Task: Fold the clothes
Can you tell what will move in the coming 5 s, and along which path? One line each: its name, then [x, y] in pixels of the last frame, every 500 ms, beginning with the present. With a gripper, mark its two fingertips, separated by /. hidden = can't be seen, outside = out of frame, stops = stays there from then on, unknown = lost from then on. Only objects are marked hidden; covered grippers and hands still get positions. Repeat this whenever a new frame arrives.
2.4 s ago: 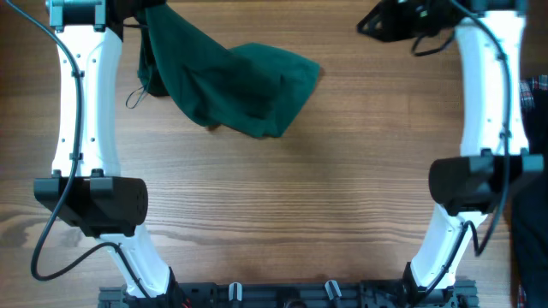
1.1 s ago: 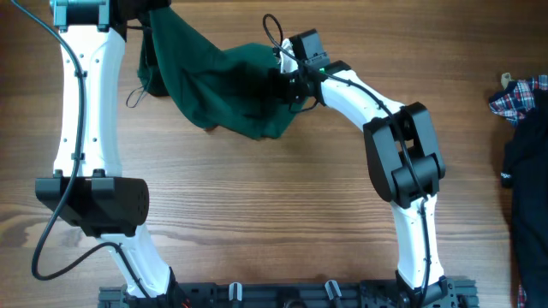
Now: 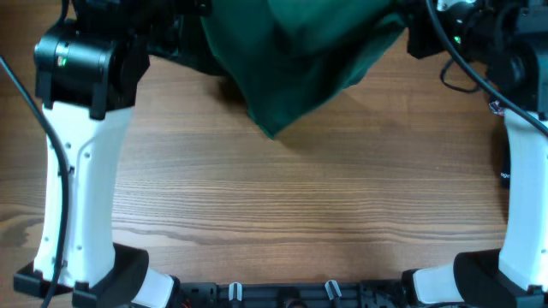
dark green shorts: [289, 44] [297, 65] [301, 47] [286, 54] [263, 90] [259, 99] [262, 104] [264, 111] [264, 112] [263, 116] [263, 118]
robot's left gripper: outside outside outside [165, 5]/[165, 5] [186, 83]/[186, 83] [196, 133]/[197, 133] [169, 134]/[197, 130] [209, 112]/[209, 112] [209, 148]/[209, 148] [190, 179]/[200, 177] [180, 85]/[205, 78]
robot's right gripper: [402, 10]/[402, 9] [465, 17]/[465, 17] outside [391, 12]/[391, 12] [363, 107]/[363, 107] [341, 158]/[341, 158] [332, 138]/[360, 140] [336, 115]/[337, 115] [331, 160]/[334, 160] [334, 179]/[339, 179] [320, 76]/[346, 73]

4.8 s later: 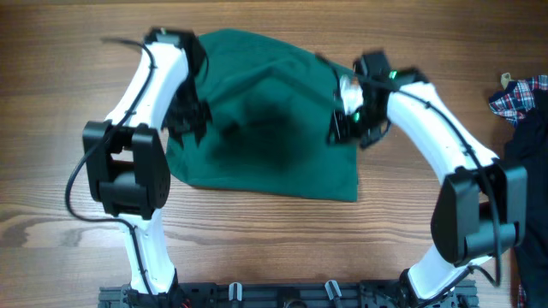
robot's left gripper: [185, 154]/[196, 152] [199, 28]/[212, 24] [212, 63]/[221, 61] [207, 92]/[214, 90] [209, 91]/[217, 90] [214, 56]/[219, 56] [172, 43]/[197, 35] [155, 35]/[191, 20] [170, 54]/[203, 43] [179, 55]/[193, 50] [184, 44]/[184, 44]
robot's right gripper: [328, 144]/[339, 144] [326, 42]/[334, 40] [320, 72]/[320, 72] [325, 79]/[325, 79] [363, 51]/[364, 51] [330, 48]/[330, 48] [325, 44]/[358, 41] [342, 40]/[379, 42] [323, 56]/[355, 59] [319, 61]/[337, 62] [327, 62]/[328, 62]

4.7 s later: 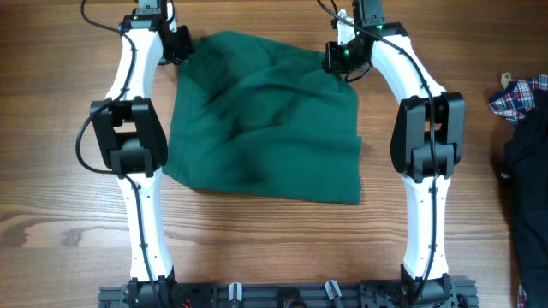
dark green shorts: [265, 120] [269, 126] [272, 132] [270, 141] [266, 147] [265, 148] [265, 149] [266, 148] [267, 147] [267, 146] [270, 138]
robot's left gripper: [187, 52]/[187, 52] [179, 39]/[179, 39] [184, 71]/[184, 71] [184, 98]/[184, 98] [177, 132]/[177, 132] [167, 113]/[192, 105] [204, 130]/[226, 127] [210, 129]/[219, 128] [201, 130]/[216, 129] [199, 142]/[210, 141] [200, 132]/[210, 131]
robot's right gripper: [324, 65]/[324, 65] [334, 48]/[334, 48] [349, 78]/[350, 78] [344, 118]/[345, 118] [337, 156]/[352, 156] [328, 127]/[365, 128] [332, 151]/[354, 154] [355, 123]/[355, 123] [351, 117]/[378, 119] [336, 162]/[347, 162] [342, 151]/[344, 151]

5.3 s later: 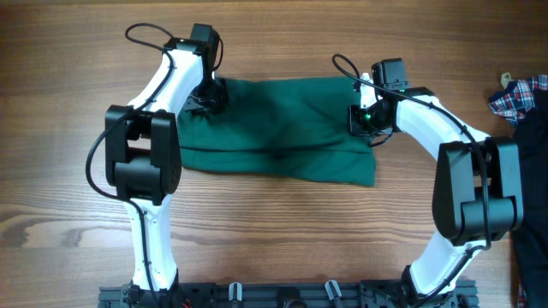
dark green shorts: [274, 128] [282, 126] [282, 126] [282, 126] [282, 126] [281, 126] [281, 128] [281, 119] [281, 116] [281, 121] [279, 117]
robot's left gripper: [206, 114]/[218, 112] [179, 106]/[221, 98] [189, 154]/[226, 144] [176, 136]/[217, 126] [176, 174]/[206, 159] [187, 170]/[207, 159] [197, 164]/[197, 164] [191, 130]/[191, 130] stops
robot's right gripper: [348, 127]/[356, 127] [344, 118]/[379, 123] [350, 154]/[385, 161] [350, 154]/[385, 161] [350, 154]/[385, 161] [350, 164]/[382, 171] [371, 175]/[371, 175] [371, 129]/[372, 129] [373, 147]/[382, 149] [364, 174]/[383, 179] [366, 168]/[367, 168]

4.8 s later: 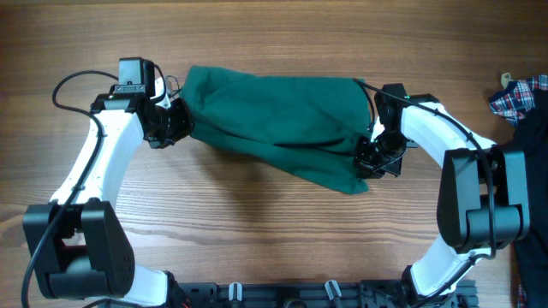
dark green shorts: [279, 122] [280, 109] [277, 97] [277, 97] [277, 97] [277, 98] [277, 98] [277, 95] [277, 95] [274, 95] [270, 96]
robot's left gripper: [191, 129]/[191, 129] [191, 128]/[191, 128] [185, 100]/[185, 100] [180, 96]/[186, 94] [175, 84]/[191, 77] [197, 62]/[206, 59] [225, 96]/[230, 96] [200, 97]/[204, 96] [200, 97]/[205, 96] [194, 98]/[208, 94] [194, 98]/[208, 94]
robot's right gripper: [360, 176]/[360, 177] [373, 129]/[374, 129] [367, 94]/[367, 95] [363, 83]/[363, 84] [343, 80]/[373, 81] [352, 82]/[353, 82] [314, 114]/[315, 114] [321, 106]/[327, 104] [343, 90]/[353, 89] [357, 73]/[383, 74] [335, 98]/[364, 100]

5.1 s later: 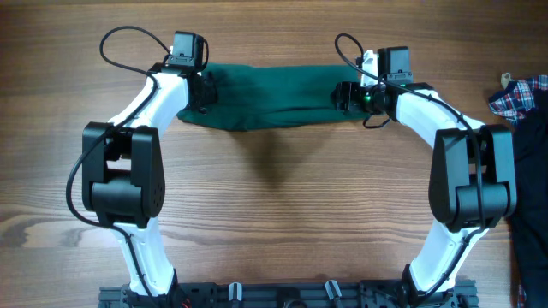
dark green shorts: [269, 96] [257, 99] [296, 98] [306, 96] [295, 96] [274, 95] [278, 93] [315, 93] [335, 94] stops
robot's left gripper: [194, 98]/[208, 94] [192, 100]/[206, 97] [222, 67]/[239, 65] [229, 71]/[245, 69] [229, 71]/[246, 69] [227, 72]/[243, 70] [239, 77]/[240, 77] [266, 70]/[267, 70] [269, 96]/[273, 96] stops
robot's right gripper: [332, 97]/[360, 99] [323, 103]/[324, 103] [376, 105]/[376, 105] [401, 82]/[402, 82] [324, 88]/[324, 88] [310, 82]/[311, 82] [350, 76]/[351, 76] [407, 78]/[407, 78] [404, 68]/[440, 71] [410, 92]/[430, 119] [403, 81]/[417, 115]

